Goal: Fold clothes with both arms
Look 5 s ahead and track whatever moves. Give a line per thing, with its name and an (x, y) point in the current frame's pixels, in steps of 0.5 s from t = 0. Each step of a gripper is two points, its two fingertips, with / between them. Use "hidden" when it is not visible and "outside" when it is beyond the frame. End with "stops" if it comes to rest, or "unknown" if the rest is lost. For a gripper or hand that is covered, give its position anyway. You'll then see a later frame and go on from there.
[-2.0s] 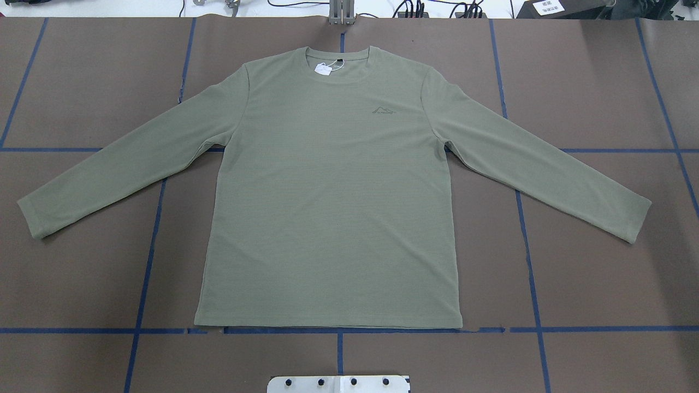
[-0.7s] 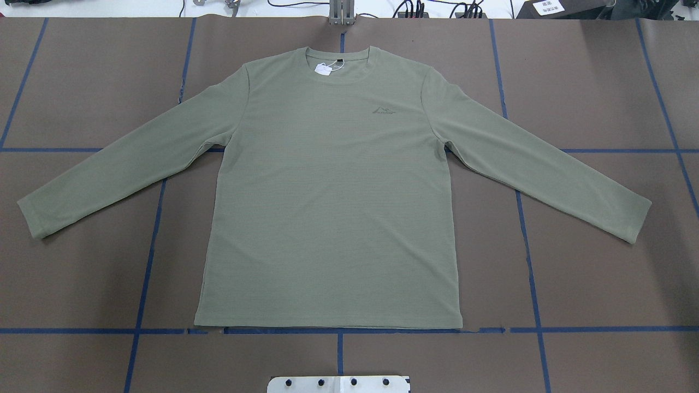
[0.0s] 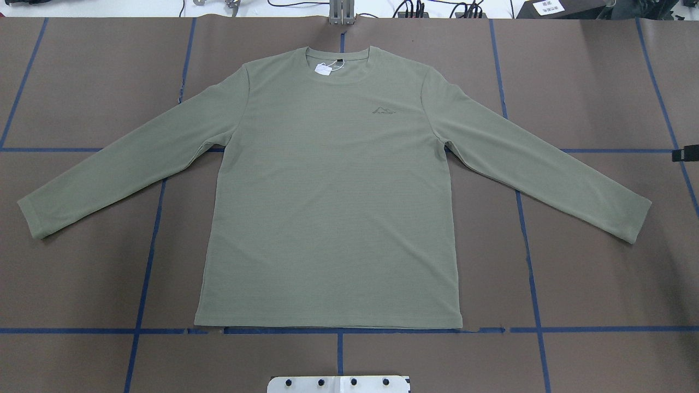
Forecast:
green long-sleeve shirt: (333, 188) (333, 188) (333, 188) (333, 188) (333, 188) (333, 188) (333, 188) (331, 188) (323, 187) (315, 187) (309, 188)
robot's right gripper: (673, 157)/outside (638, 179)/(667, 184) (637, 192)/(663, 196) (633, 196)/(658, 200) (635, 198)/(656, 201) (636, 199)/(654, 202) (641, 200)/(645, 200) (636, 180)/(638, 181) (604, 129)/(606, 130) (507, 72)/(509, 73) (357, 47)/(358, 47)

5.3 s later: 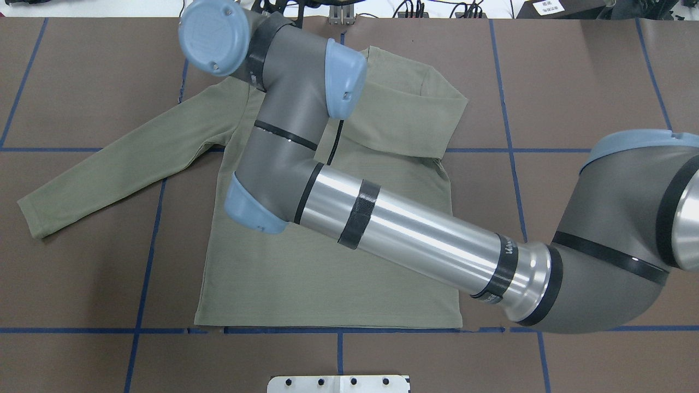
robot's left gripper: outside outside outside outside outside (15, 153)/(43, 176) (23, 197)/(50, 222) (23, 213)/(49, 236) (28, 217)/(47, 235) stops
robot's right gripper: (306, 61)/(307, 61) (260, 84)/(261, 85) (245, 78)/(254, 81) (241, 53)/(280, 65) (332, 36)/(377, 43) (489, 28)/(534, 27) (600, 54)/(646, 51) (611, 60)/(658, 58) stops

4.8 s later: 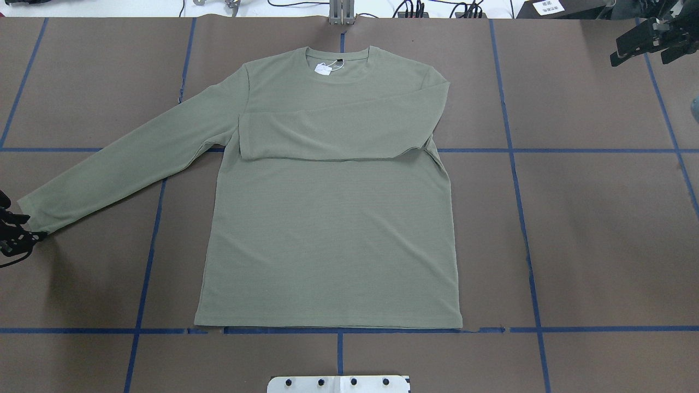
green long-sleeve shirt: (304, 190) (304, 190) (306, 190) (318, 189) (327, 189) (332, 192) stops
robot's left gripper: (27, 220)/(45, 237) (40, 225)/(42, 227) (71, 206)/(71, 206) (154, 117)/(155, 117) (259, 46)/(259, 46) (350, 59)/(351, 59) (407, 117)/(407, 118) (422, 133)/(429, 137) (370, 109)/(401, 125) (264, 73)/(294, 95) (155, 47)/(181, 75)
robot's right gripper: (613, 62)/(660, 60) (613, 62)/(660, 59) (615, 65)/(662, 63) (622, 76)/(669, 74) (626, 76)/(673, 75) (627, 76)/(675, 75) (628, 76)/(675, 75) (627, 76)/(674, 75) (598, 74)/(643, 70) (482, 85)/(523, 73) (387, 118)/(425, 104)

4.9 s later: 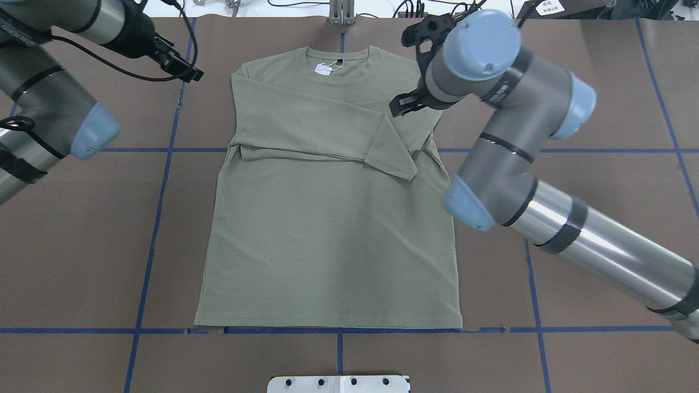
robot's left gripper: (173, 49)/(200, 76) (132, 46)/(157, 74) stops
robot's right gripper: (402, 112)/(441, 98) (365, 145)/(399, 131) (354, 155)/(383, 143) (358, 159)/(380, 149) (361, 161)/(380, 152) (366, 159)/(376, 155) (371, 156)/(372, 155) (399, 135)/(400, 135) (429, 122)/(430, 121) (431, 122)/(437, 119) (404, 124)/(439, 111)

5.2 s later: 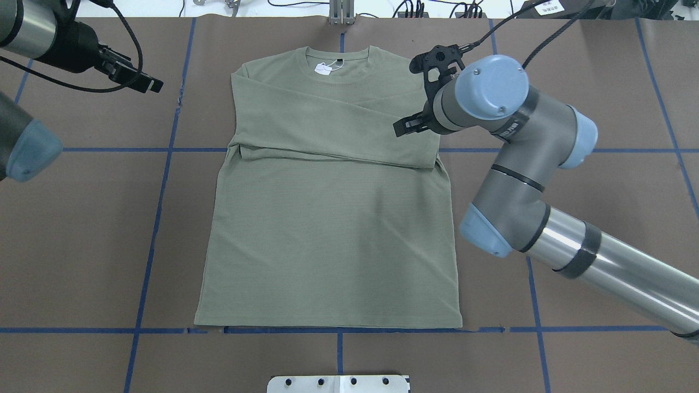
robot's left gripper: (130, 66)/(160, 88) (127, 137)/(163, 148) (144, 178)/(180, 176) (183, 217)/(213, 216) (188, 271)/(219, 271) (187, 312)/(214, 308) (190, 319)/(214, 315) (193, 321)/(216, 316) (199, 321)/(218, 318) (204, 320)/(216, 318) (212, 316)/(213, 316)
robot's right gripper: (406, 130)/(445, 119) (435, 149)/(478, 150) (445, 168)/(487, 182) (470, 193)/(509, 214) (453, 227)/(491, 248) (446, 267)/(479, 288) (443, 276)/(478, 296) (444, 275)/(478, 296) (444, 275)/(478, 296) (444, 279)/(478, 300) (448, 299)/(477, 319)

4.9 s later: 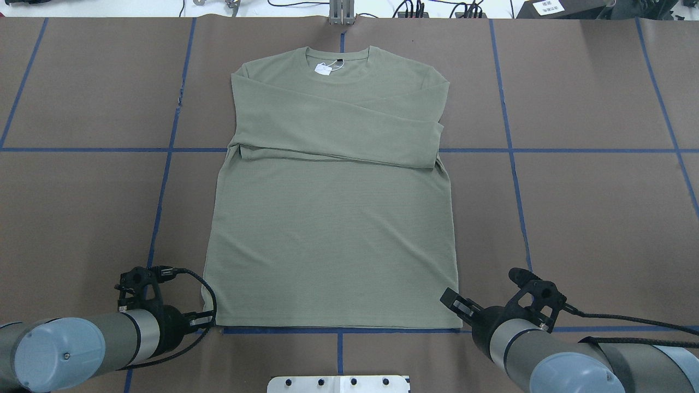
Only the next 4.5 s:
green long-sleeve shirt: (333, 193) (334, 193) (335, 193) (336, 193) (337, 193) (338, 193) (339, 193) (340, 193) (339, 213) (332, 266)
robot's left gripper: (211, 317)/(212, 316) (216, 316)/(217, 315) (217, 316)/(217, 316) (218, 318)/(219, 318) (219, 321)/(220, 321) (221, 327)/(222, 326) (222, 329)/(223, 329) (224, 329)/(225, 329) (214, 349)/(215, 349) outside
robot's right gripper: (447, 295)/(478, 315) (446, 318)/(473, 338) (446, 324)/(473, 342) (445, 314)/(470, 329) (447, 312)/(472, 327) (443, 310)/(466, 323) (444, 308)/(460, 317) (457, 309)/(458, 310) (481, 325)/(482, 325) (500, 347)/(501, 348)

